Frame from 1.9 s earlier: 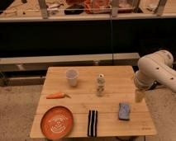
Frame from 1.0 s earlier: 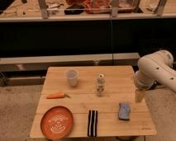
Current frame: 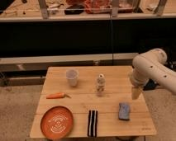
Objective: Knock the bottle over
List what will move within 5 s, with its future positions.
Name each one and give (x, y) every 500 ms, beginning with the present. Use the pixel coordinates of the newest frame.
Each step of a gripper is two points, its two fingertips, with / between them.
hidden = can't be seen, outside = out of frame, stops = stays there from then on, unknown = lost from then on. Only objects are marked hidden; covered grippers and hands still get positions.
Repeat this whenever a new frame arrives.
robot's right gripper: (133, 99)/(127, 80) (128, 95)/(121, 77) (125, 93)/(118, 75) (121, 92)/(114, 75) (119, 91)/(112, 74) (118, 91)/(110, 74) (117, 91)/(109, 74) (116, 91)/(108, 75) (115, 91)/(107, 75) (115, 91)/(107, 75) (114, 91)/(106, 75)

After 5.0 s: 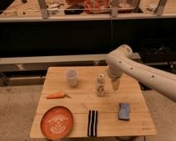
robot's right gripper: (114, 91)/(106, 75) (112, 90)/(106, 76) (112, 90)/(106, 77) (111, 89)/(105, 77) (107, 85)/(106, 82) (104, 85)/(103, 83) (101, 85)/(100, 84) (98, 86)/(97, 85) (95, 87)/(94, 86) (94, 87)/(93, 86) (94, 88)/(92, 86)

